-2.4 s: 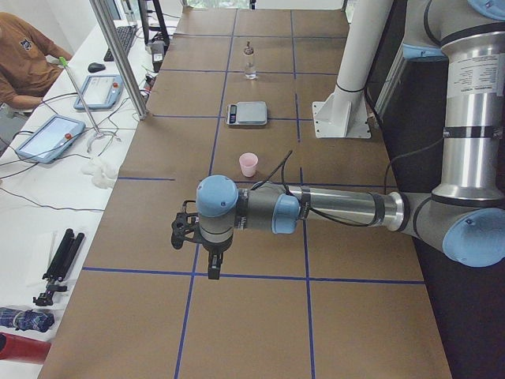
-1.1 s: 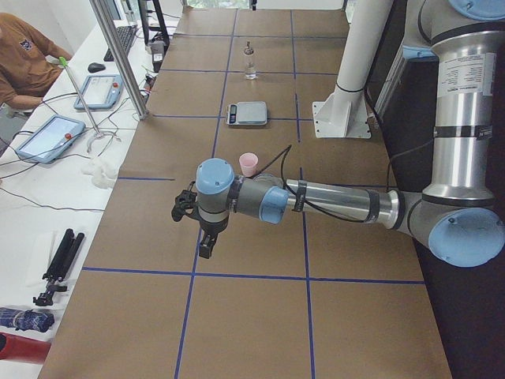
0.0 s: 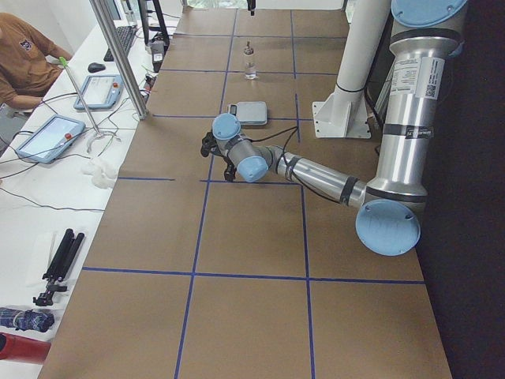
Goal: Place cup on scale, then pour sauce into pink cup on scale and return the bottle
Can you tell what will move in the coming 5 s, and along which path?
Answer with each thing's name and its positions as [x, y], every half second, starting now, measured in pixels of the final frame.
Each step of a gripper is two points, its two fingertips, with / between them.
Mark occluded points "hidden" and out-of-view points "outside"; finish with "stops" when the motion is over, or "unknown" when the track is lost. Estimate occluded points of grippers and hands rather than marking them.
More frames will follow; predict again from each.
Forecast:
pink cup: hidden [249, 164] [249, 164] [249, 164] [247, 142] [245, 118] [246, 107] [248, 104] stops
robot's left gripper: [233, 178]/[240, 158] [240, 176]/[245, 157] [242, 178]/[247, 160] [245, 180]/[250, 163] [247, 168]/[247, 166] [239, 128]/[239, 128] [249, 106]/[249, 106] stops
robot's right gripper: [254, 17]/[252, 12] [255, 21]/[251, 16] [255, 21]/[252, 17] [255, 22]/[252, 18] [256, 22]/[252, 18] [256, 22]/[252, 18] [256, 23]/[252, 19] stops

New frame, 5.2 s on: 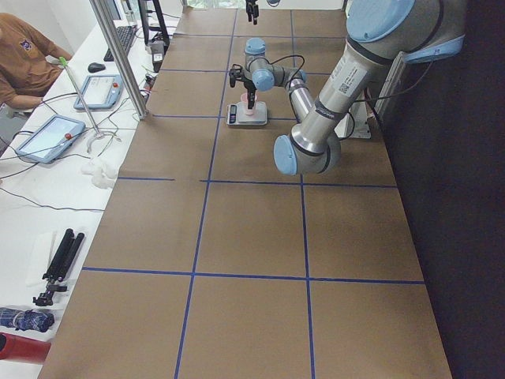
robot's left gripper: [250, 109]/[250, 101] [249, 103]/[249, 94] [242, 102]/[243, 92] [229, 110]/[230, 100] [217, 140]/[221, 131] [213, 165]/[220, 156] [213, 169]/[219, 159] [213, 168]/[219, 159] [213, 168]/[220, 158] stops
robot's right gripper: [257, 26]/[252, 23] [258, 28]/[253, 26] [263, 45]/[260, 43] [269, 63]/[267, 59] [271, 72]/[269, 66] [263, 69]/[263, 61] [259, 69]/[260, 62] [255, 71]/[256, 63] [254, 71]/[255, 62] [251, 73]/[252, 64] [248, 71]/[249, 62]

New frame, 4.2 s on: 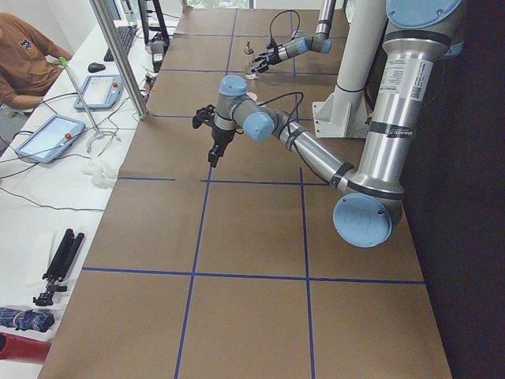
robot's right gripper: [253, 72]/[254, 63] [250, 72]/[251, 63] [247, 70]/[248, 62] [247, 71]/[248, 63] [246, 71]/[247, 65] [245, 67]/[246, 60] [245, 62]/[245, 54] [243, 64]/[243, 55] [243, 71]/[242, 60] [246, 73]/[243, 60] [248, 75]/[244, 64]

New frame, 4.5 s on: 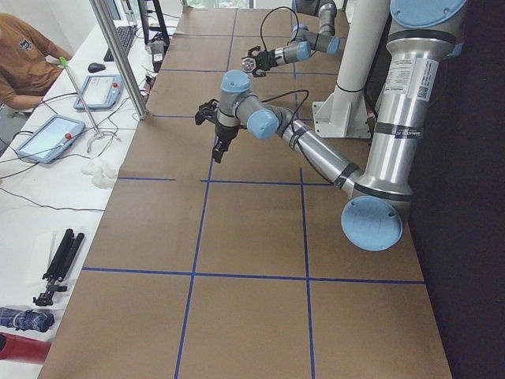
clear glass sauce bottle: [249, 63] [248, 65] [247, 68] [245, 70] [244, 67] [242, 64] [241, 60] [241, 56] stops
robot's right gripper: [246, 73]/[243, 61] [248, 75]/[244, 64] [247, 76]/[243, 66] [244, 75]/[240, 66] [242, 72]/[237, 64] [240, 68]/[235, 61] [238, 62]/[233, 56] [238, 57]/[233, 51] [238, 54]/[233, 49] stops

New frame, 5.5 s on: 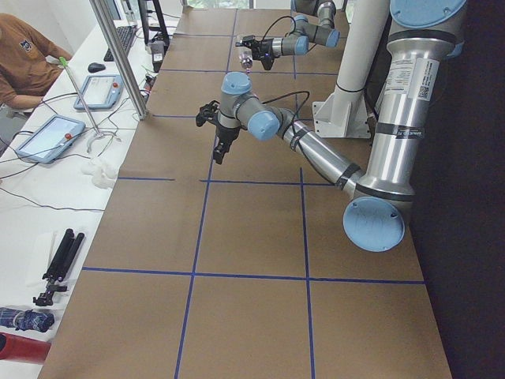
robot's right gripper: [242, 57]/[238, 47] [247, 67]/[244, 55] [248, 73]/[246, 61] [249, 71]/[248, 61] stops

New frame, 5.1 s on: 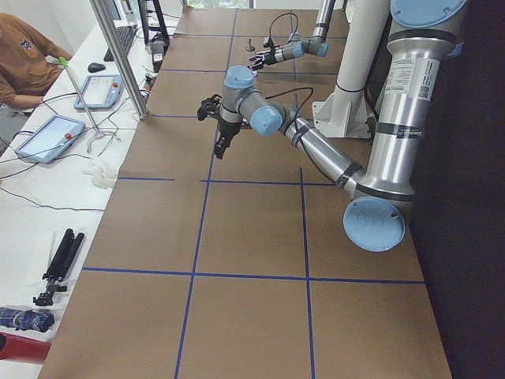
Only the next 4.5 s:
robot's left gripper: [219, 158]/[226, 147] [219, 158]/[226, 147] [219, 158]/[227, 146] [221, 160]/[228, 148] [221, 166]/[228, 155] [217, 175]/[224, 163] [193, 204]/[204, 189] [166, 230]/[182, 208] [168, 249]/[183, 226] [179, 242]/[194, 221]
robot's right gripper: [248, 69]/[251, 61] [253, 70]/[254, 62] [260, 69]/[261, 62] [266, 59]/[266, 52] [266, 53]/[264, 46] [254, 42]/[253, 34] [242, 18]/[240, 12] [243, 2]/outside [248, 2]/outside [251, 8]/[247, 3]

